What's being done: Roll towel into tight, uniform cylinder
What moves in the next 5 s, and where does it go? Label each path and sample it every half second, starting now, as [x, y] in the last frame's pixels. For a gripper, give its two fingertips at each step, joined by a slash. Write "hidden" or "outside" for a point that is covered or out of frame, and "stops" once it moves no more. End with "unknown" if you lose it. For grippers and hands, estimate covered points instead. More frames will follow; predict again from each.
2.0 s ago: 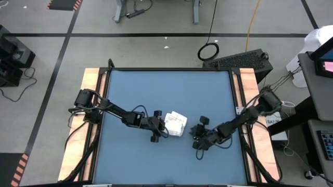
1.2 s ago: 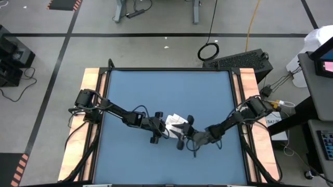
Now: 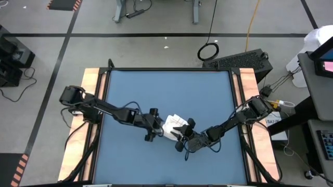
robot's left gripper: [164, 121]/[162, 133] [170, 126]/[168, 137] [170, 130]/[168, 138] [170, 131]/[168, 137] [170, 131]/[168, 137] [171, 121]/[170, 132] [170, 126]/[166, 138] [172, 124]/[168, 136] [172, 125]/[167, 136] [174, 125]/[169, 136] [175, 126]/[171, 135]
robot's right gripper: [173, 132]/[175, 129] [173, 133]/[175, 130] [174, 133]/[176, 129] [175, 143]/[178, 133] [174, 138]/[178, 129] [175, 138]/[180, 130] [176, 138]/[180, 130] [176, 138]/[180, 130] [175, 142]/[179, 131] stops

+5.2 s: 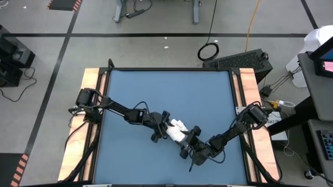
white towel: [177, 131] [175, 131] [172, 131] [166, 129] [164, 130] [164, 133] [164, 135] stops
robot's left gripper: [174, 127]/[170, 135] [171, 121]/[167, 131] [168, 124]/[163, 135] [161, 125]/[158, 137] [157, 126]/[155, 139] [160, 129]/[157, 142] [160, 133]/[158, 141] stops
robot's right gripper: [175, 142]/[181, 133] [175, 140]/[179, 133] [174, 141]/[178, 133] [167, 138]/[168, 130] [167, 140]/[169, 133] [167, 142]/[169, 135] [168, 142]/[169, 134] [178, 148]/[181, 136] [178, 139]/[178, 138] [176, 135]/[176, 135] [176, 135]/[176, 134]

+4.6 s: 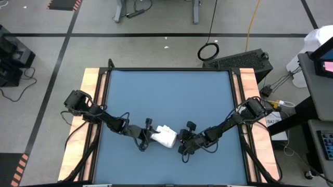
robot's right gripper: [176, 135]/[176, 135] [175, 134]/[175, 134] [179, 137]/[181, 133] [168, 146]/[173, 134] [164, 144]/[168, 136] [165, 148]/[169, 138] [164, 147]/[168, 136] [166, 144]/[169, 138] stops

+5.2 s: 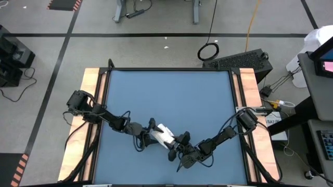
robot's left gripper: [163, 133]/[158, 142] [163, 135]/[157, 144] [163, 135]/[157, 145] [163, 136]/[157, 145] [164, 137]/[157, 147] [164, 136]/[158, 146] [165, 134]/[160, 144] [165, 132]/[160, 143] [164, 131]/[162, 136] [168, 132]/[168, 133] [170, 132]/[170, 133]
robot's right gripper: [165, 144]/[170, 139] [165, 145]/[169, 139] [170, 150]/[175, 139] [167, 148]/[172, 136] [165, 143]/[166, 142] [169, 142]/[169, 142] [170, 143]/[170, 143] stops

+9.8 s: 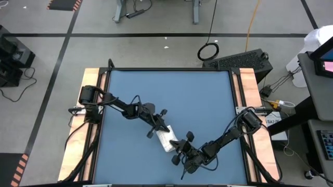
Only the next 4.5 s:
robot's left gripper: [168, 132]/[168, 133] [168, 133]/[168, 133] [169, 134]/[168, 134] [169, 135]/[168, 136] [166, 137]/[166, 137] [166, 137]/[166, 138] [167, 137]/[167, 137] [169, 131]/[169, 132] [167, 117]/[167, 117] [163, 107]/[164, 107]
robot's right gripper: [172, 141]/[172, 141] [169, 136]/[169, 136] [167, 138]/[167, 138] [167, 139]/[167, 139] [167, 139]/[167, 139] [167, 140]/[167, 140] [167, 140]/[167, 140] [172, 134]/[172, 134] [184, 125]/[184, 125] [191, 125]/[191, 125]

